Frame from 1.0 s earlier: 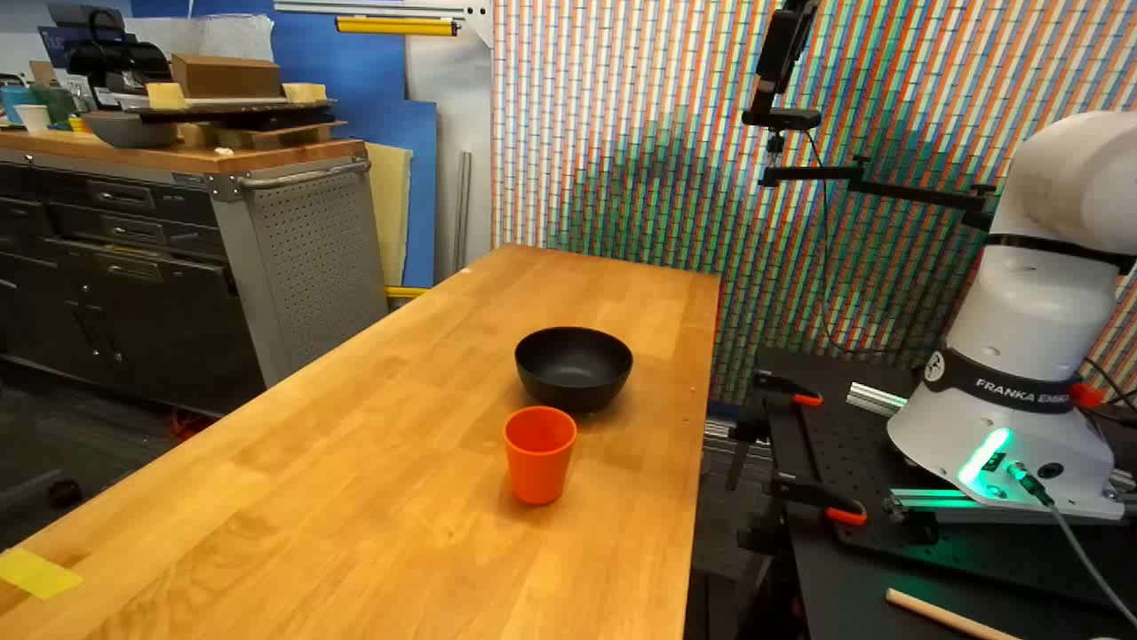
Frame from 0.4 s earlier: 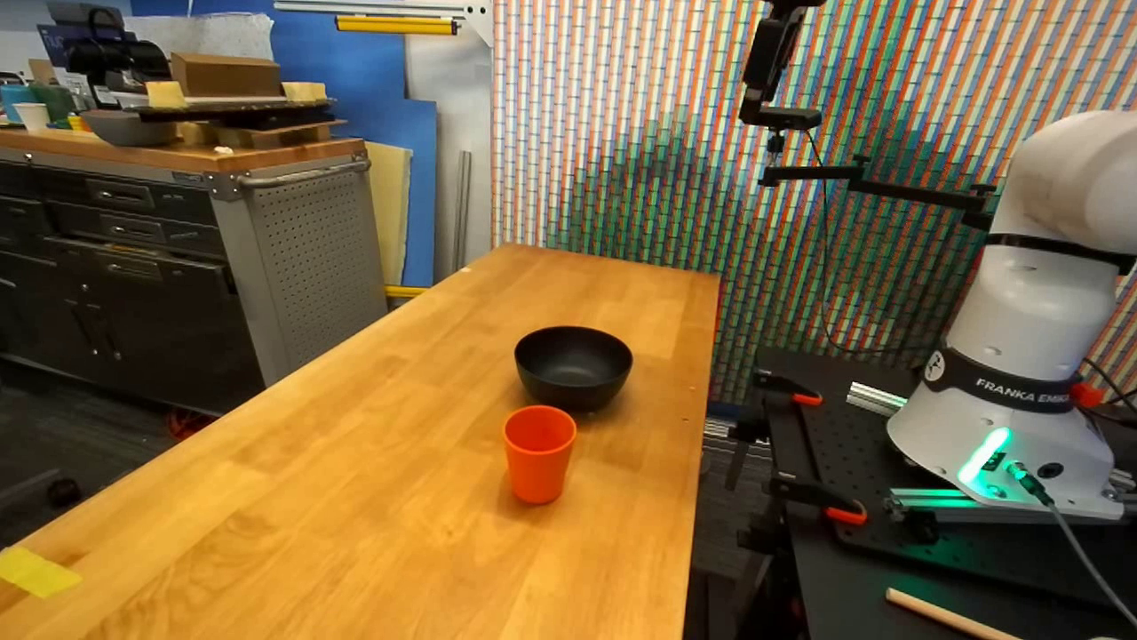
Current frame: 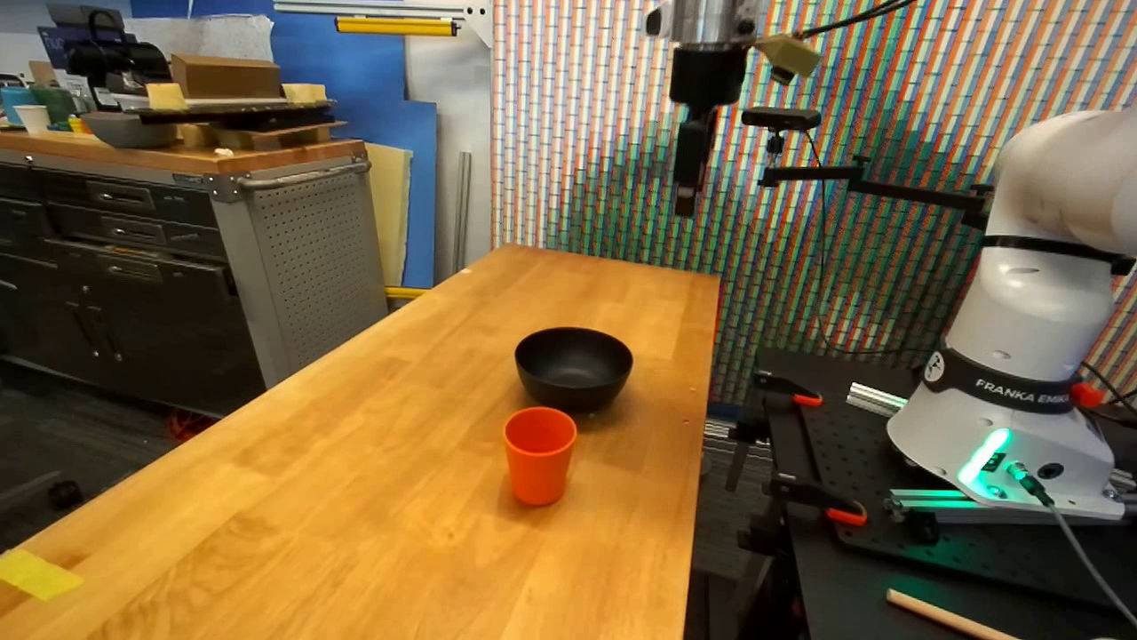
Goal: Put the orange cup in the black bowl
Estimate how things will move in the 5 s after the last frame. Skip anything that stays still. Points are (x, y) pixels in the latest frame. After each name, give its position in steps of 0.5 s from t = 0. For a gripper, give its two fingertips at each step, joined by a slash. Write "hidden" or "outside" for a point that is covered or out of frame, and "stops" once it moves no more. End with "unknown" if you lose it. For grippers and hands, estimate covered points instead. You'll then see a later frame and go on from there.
orange cup: (540, 453) (540, 453) (540, 453) (540, 453) (542, 455) (541, 426) (518, 347) (535, 250) (573, 293) (581, 331) (588, 364)
gripper: (693, 189)/(684, 214) (633, 295)/(632, 331) (586, 361)/(587, 404) (560, 385)/(562, 429) (553, 412)/(555, 439) (549, 425)/(549, 428) (522, 326)/(522, 329) (547, 231)/(546, 233) (591, 287)/(589, 288) (599, 327)/(598, 328) (601, 353)/(593, 362)

